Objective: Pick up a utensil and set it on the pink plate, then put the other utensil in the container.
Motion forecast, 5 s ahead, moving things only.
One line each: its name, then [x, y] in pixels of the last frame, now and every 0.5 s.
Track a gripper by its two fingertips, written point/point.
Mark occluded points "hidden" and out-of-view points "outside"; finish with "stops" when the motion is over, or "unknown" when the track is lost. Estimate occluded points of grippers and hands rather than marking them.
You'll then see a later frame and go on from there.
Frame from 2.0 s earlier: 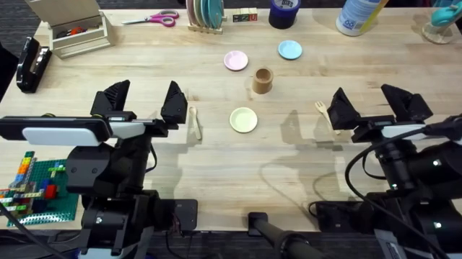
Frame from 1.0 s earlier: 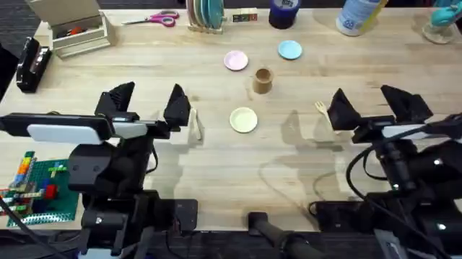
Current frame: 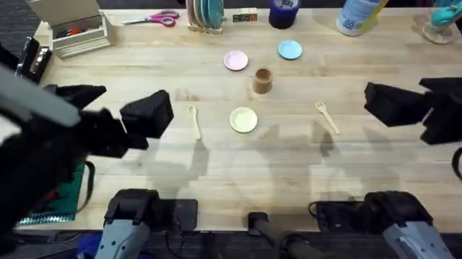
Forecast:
wooden spoon: [196, 122] [196, 122] [196, 122] [196, 122] [196, 122] [196, 122] [196, 122] [199, 104] [216, 64] [236, 50] [236, 55]
robot's left gripper: [105, 87]/[157, 90] [130, 88]/[175, 90] [155, 101]/[192, 98] [170, 117]/[204, 111] [179, 122]/[210, 114] [181, 123]/[211, 115] [191, 121]/[200, 118] [197, 119]/[197, 119] [216, 34]/[216, 34] [239, 41]/[239, 41] [237, 50]/[239, 50]
robot's right gripper: [373, 83]/[423, 79] [357, 72]/[402, 68] [349, 73]/[391, 70] stops

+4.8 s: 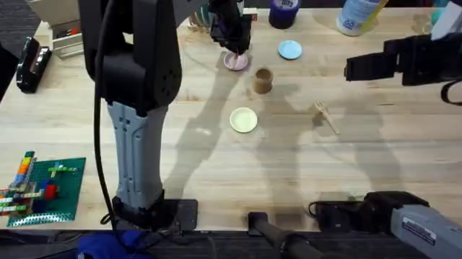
robot's left gripper: [239, 50]/[239, 50] [235, 52]/[239, 52] [230, 52]/[244, 53] [217, 47]/[248, 51] [199, 44]/[234, 50] [178, 59]/[218, 66] [157, 93]/[200, 99] [154, 107]/[197, 117] [183, 106]/[217, 131] stops
robot's right gripper: [349, 70]/[391, 66] [349, 70]/[391, 66] [349, 70]/[391, 66] [349, 70]/[391, 66] [349, 70]/[391, 66] [349, 70]/[391, 66] [349, 71]/[391, 67] [349, 74]/[391, 70] [348, 89]/[389, 85] [346, 102]/[386, 95] [329, 113]/[361, 105]

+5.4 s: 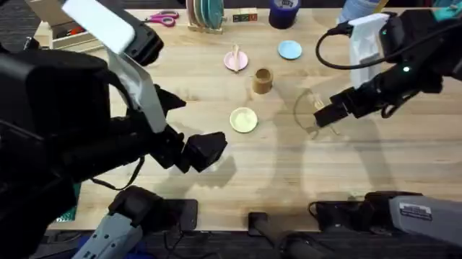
wooden fork: [327, 117] [327, 117] [326, 117] [326, 116] [329, 107] [321, 83] [301, 57] [283, 44] [268, 49] [261, 54] [262, 62]
robot's right gripper: [320, 121]/[347, 110] [314, 123]/[339, 113] [322, 120]/[337, 114] [329, 116]/[329, 116] [330, 114]/[330, 114] [325, 84]/[325, 84] [297, 58]/[297, 58] [283, 40]/[283, 39] [266, 49]/[267, 49] [260, 51]/[260, 51] [261, 59]/[261, 59]

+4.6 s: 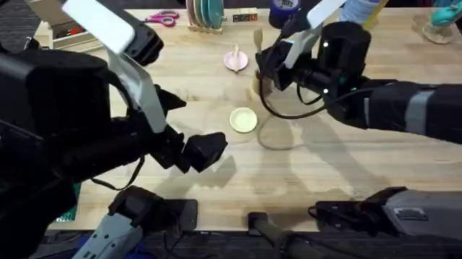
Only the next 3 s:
wooden fork: [261, 55] [262, 63] [262, 66] stops
robot's right gripper: [259, 53]/[260, 53] [262, 63]/[262, 62] [262, 72]/[264, 71] [257, 62]/[266, 55] [254, 61]/[283, 42] [279, 95]/[309, 76] [302, 109]/[336, 85]

